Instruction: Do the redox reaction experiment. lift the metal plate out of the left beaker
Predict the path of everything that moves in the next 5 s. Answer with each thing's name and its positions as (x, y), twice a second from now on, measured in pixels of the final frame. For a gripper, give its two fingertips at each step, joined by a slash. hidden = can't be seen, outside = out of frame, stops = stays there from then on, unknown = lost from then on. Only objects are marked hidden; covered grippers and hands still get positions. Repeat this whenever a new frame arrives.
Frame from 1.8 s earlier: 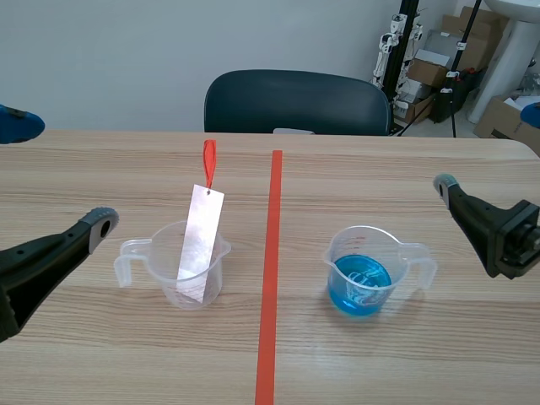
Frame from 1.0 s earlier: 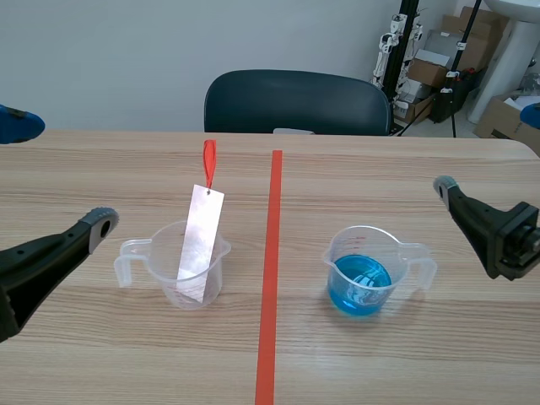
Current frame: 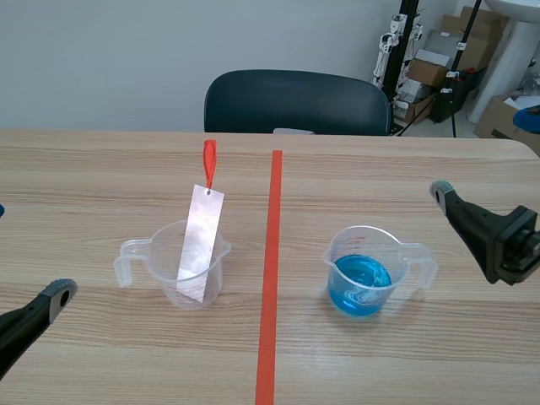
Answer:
robot's left gripper: outside/(64, 276) outside/(18, 359) outside outside outside outside outside outside outside stops
robot's right gripper: (450, 182)/(532, 118) (401, 156)/(465, 118) (353, 125)/(406, 111) (325, 140)/(379, 135) (294, 148)/(341, 146) (256, 139)/(305, 135) (233, 141)/(284, 135) (213, 148)/(266, 144) (192, 144)/(244, 140) (200, 144)/(238, 142) (205, 149)/(229, 149)

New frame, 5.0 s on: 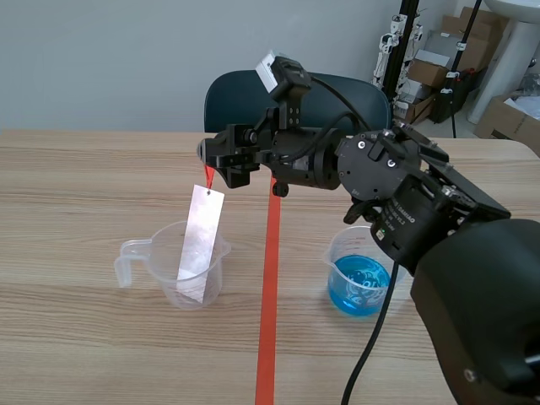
metal plate with red ribbon: (200, 241) (199, 243) (200, 242) (200, 239) (186, 229) (176, 229) (164, 227) (150, 214) (141, 184) (136, 153) (137, 149)
robot's right gripper: (205, 149)/(229, 149) (213, 150)/(214, 150) (214, 151)/(215, 150) (206, 147)/(207, 146) (174, 151)/(175, 150) (165, 133)/(167, 132) (139, 164)/(140, 163) (99, 100)/(100, 99) (105, 80)/(106, 80) (94, 25)/(96, 24) (95, 11)/(97, 10)

